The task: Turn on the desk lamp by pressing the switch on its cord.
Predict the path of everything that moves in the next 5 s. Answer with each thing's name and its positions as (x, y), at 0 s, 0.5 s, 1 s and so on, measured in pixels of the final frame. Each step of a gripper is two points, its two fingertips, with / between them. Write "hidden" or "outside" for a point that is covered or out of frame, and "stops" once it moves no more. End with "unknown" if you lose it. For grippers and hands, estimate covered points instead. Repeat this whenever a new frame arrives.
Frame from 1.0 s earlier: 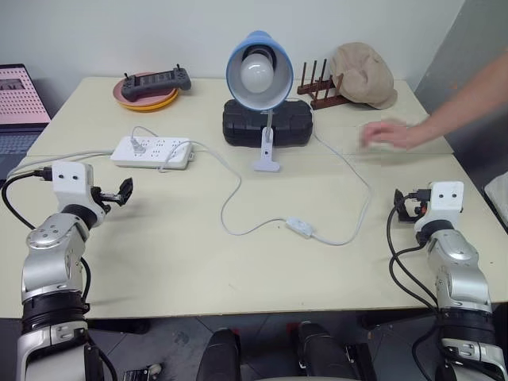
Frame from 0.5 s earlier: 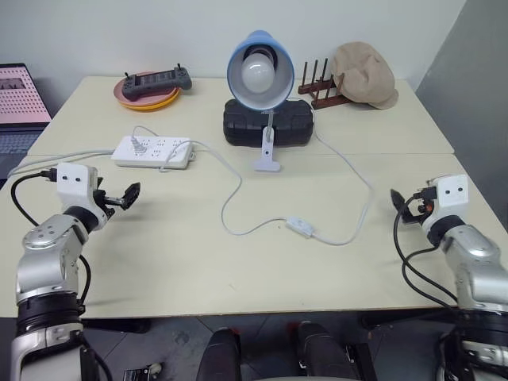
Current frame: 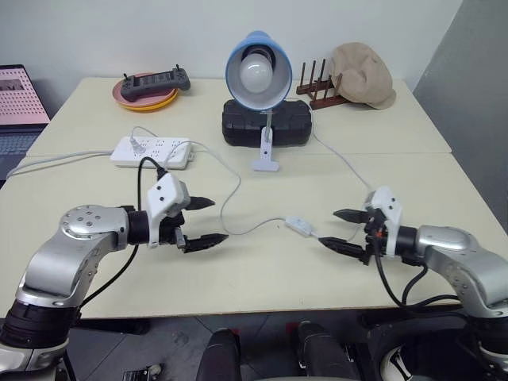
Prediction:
white inline cord switch: (299, 227) (299, 227) (299, 226) (297, 211) (293, 187) (287, 186) (287, 188) (286, 189) (286, 189) (285, 193) (284, 197)
left gripper: (229, 236)/(216, 203) (251, 249)/(245, 210) (250, 252)/(244, 214) (263, 234)/(251, 208) (284, 198)/(270, 197) (290, 181)/(281, 191) (291, 179)/(281, 190) (287, 182)/(280, 189) (284, 183)/(279, 189) (261, 198)/(249, 187) (238, 213)/(220, 185)
right gripper: (318, 239)/(333, 213) (287, 243)/(302, 219) (294, 241)/(307, 221) (296, 221)/(306, 209) (290, 197)/(301, 185) (284, 196)/(295, 182) (283, 199)/(294, 184) (282, 200)/(293, 185) (282, 201)/(293, 186) (283, 204)/(293, 190) (283, 207)/(292, 194)

